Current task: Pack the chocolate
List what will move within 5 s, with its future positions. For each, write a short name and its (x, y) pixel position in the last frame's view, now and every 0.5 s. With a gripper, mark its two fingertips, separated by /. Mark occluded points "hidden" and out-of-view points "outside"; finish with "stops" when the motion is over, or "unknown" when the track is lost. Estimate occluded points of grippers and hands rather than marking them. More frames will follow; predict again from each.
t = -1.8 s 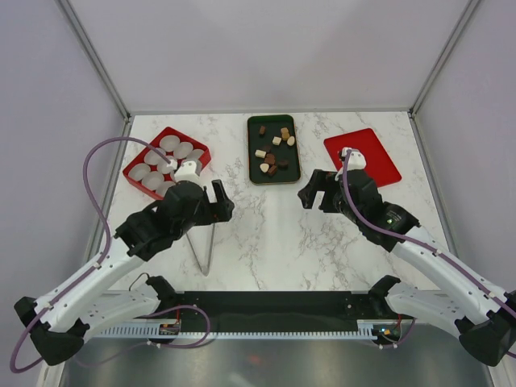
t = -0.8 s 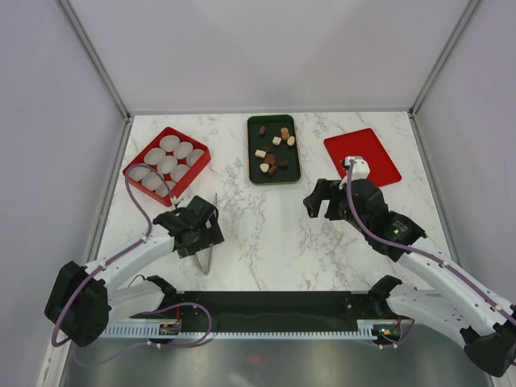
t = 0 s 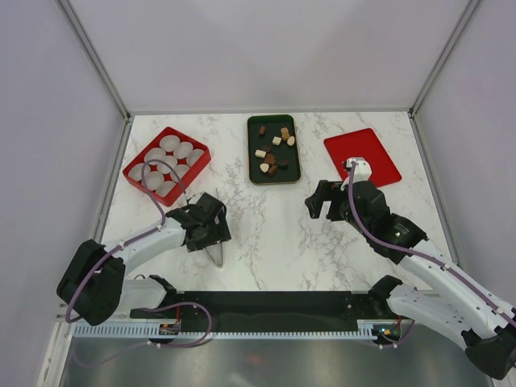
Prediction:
metal tongs: (210, 228) (210, 228) (210, 229) (209, 215) (208, 201) (237, 169) (264, 153) (268, 152) (267, 153) (266, 155) (251, 141)
robot's left gripper: (202, 246)/(225, 238) (200, 243)/(223, 234) (200, 242)/(218, 235) (203, 233)/(220, 229) (199, 221)/(216, 218) (224, 182)/(240, 182) (259, 159)/(272, 162) (260, 154)/(272, 157) (261, 159)/(272, 161) (261, 158)/(269, 160) (257, 150)/(264, 151)
robot's right gripper: (307, 201)/(334, 199) (309, 201)/(336, 199) (310, 200)/(337, 198) (312, 200)/(338, 198) (311, 201)/(338, 199) (312, 200)/(339, 198) (315, 193)/(342, 193) (316, 192)/(345, 191) (317, 192)/(346, 190) stops

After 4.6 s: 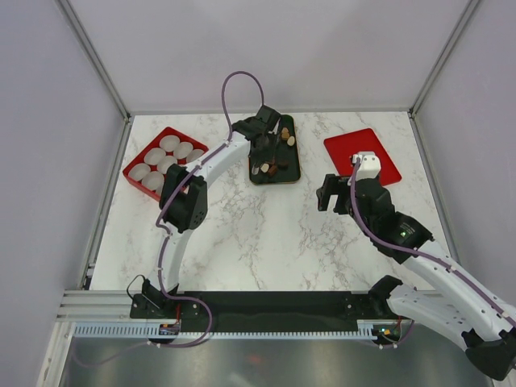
metal tongs: (266, 155) (246, 136) (180, 139) (162, 143) (165, 145) (167, 144) (204, 148) (240, 148) (256, 141) stops
robot's left gripper: (261, 158)/(268, 160) (251, 141)/(258, 142) (177, 147)/(184, 145) (160, 154)/(167, 151) (164, 155)/(171, 153) (162, 152)/(172, 149) (170, 140)/(181, 137) (238, 163)/(249, 164) (250, 144)/(262, 146) (246, 147)/(256, 148) (248, 148)/(256, 150)

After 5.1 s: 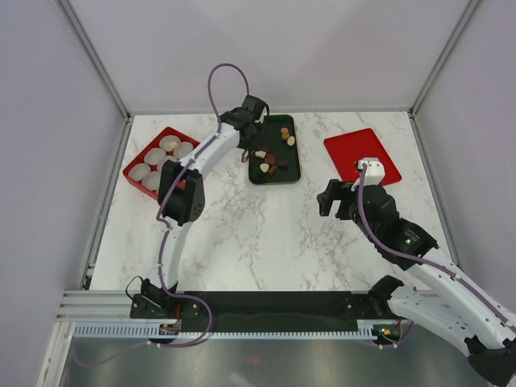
metal tongs: (254, 143) (248, 143) (215, 151) (191, 157) (181, 158) (182, 158) (184, 153) (200, 142) (248, 147) (270, 147) (272, 148)
robot's left gripper: (249, 148)/(256, 149) (242, 155)/(248, 156) (213, 155)/(220, 156) (178, 167)/(185, 166) (179, 165)/(185, 164) (178, 164)/(185, 162) (176, 160)/(185, 158) (202, 147)/(212, 146) (248, 162)/(259, 164) (262, 152)/(273, 154) (265, 154)/(275, 157)
robot's right gripper: (319, 196)/(347, 195) (321, 196)/(349, 196) (322, 198)/(350, 197) (323, 199)/(351, 198) (324, 199)/(351, 198) (326, 198)/(354, 197) (328, 198)/(356, 197) (330, 200)/(359, 199) (332, 202)/(360, 201) stops

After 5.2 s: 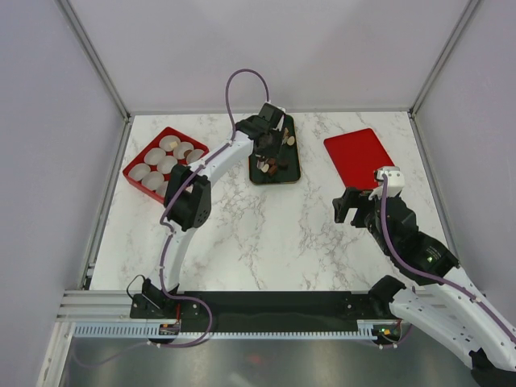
metal tongs: (272, 149) (272, 151) (262, 147) (214, 144) (188, 167) (191, 168) (193, 168) (192, 161) (211, 155) (247, 162) (251, 178)
robot's left gripper: (265, 153)/(276, 156) (268, 155)/(275, 157) (257, 152)/(264, 154) (203, 149)/(211, 148) (183, 178)/(191, 176) (186, 177)/(194, 175) (187, 173)/(197, 172) (186, 172)/(198, 170) (199, 152)/(210, 151) (241, 169)/(253, 171) (242, 183)/(253, 185)

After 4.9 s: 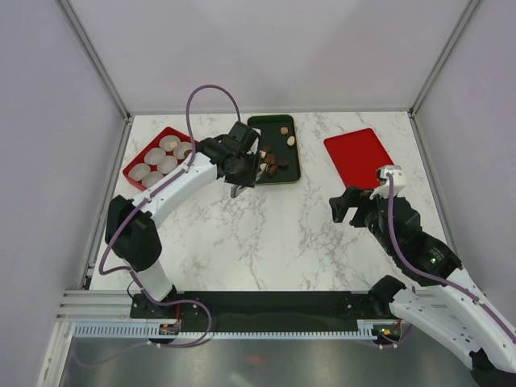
metal tongs: (251, 177) (252, 179) (254, 182) (244, 175) (210, 153) (181, 151) (165, 157) (157, 162) (167, 157) (208, 157) (248, 170)
white heart chocolate: (264, 168) (264, 168) (264, 168) (263, 166) hidden hidden hidden hidden hidden hidden (157, 160)
robot's left gripper: (242, 183)/(253, 185) (243, 188)/(254, 190) (248, 186)/(257, 188) (246, 184)/(254, 186) (218, 158)/(226, 157) (157, 166)/(164, 163) (154, 167)/(162, 164) (154, 170)/(163, 166) (152, 165)/(162, 161) (212, 160)/(223, 160) (245, 177)/(255, 179)

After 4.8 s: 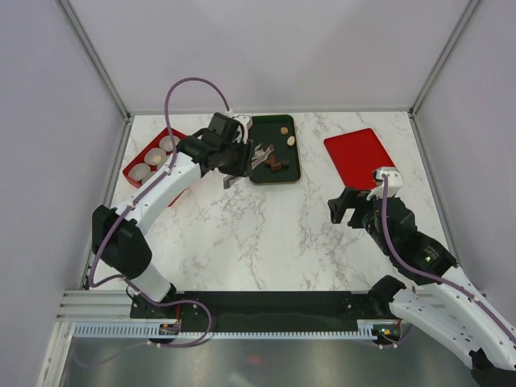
metal tongs: (247, 167) (251, 174) (254, 179) (256, 180) (249, 167) (183, 166) (158, 174) (159, 176) (160, 173) (163, 164) (224, 165)
brown rectangular chocolate: (276, 167) (277, 166) (277, 164) (271, 164) (270, 147) (190, 145) hidden hidden hidden hidden hidden
robot's left gripper: (240, 171)/(251, 173) (247, 183)/(256, 186) (250, 184)/(259, 187) (254, 185)/(260, 187) (247, 173)/(252, 174) (173, 161)/(178, 159) (158, 182)/(164, 180) (160, 183)/(167, 180) (160, 180)/(169, 177) (158, 176)/(168, 172) (221, 164)/(232, 164)

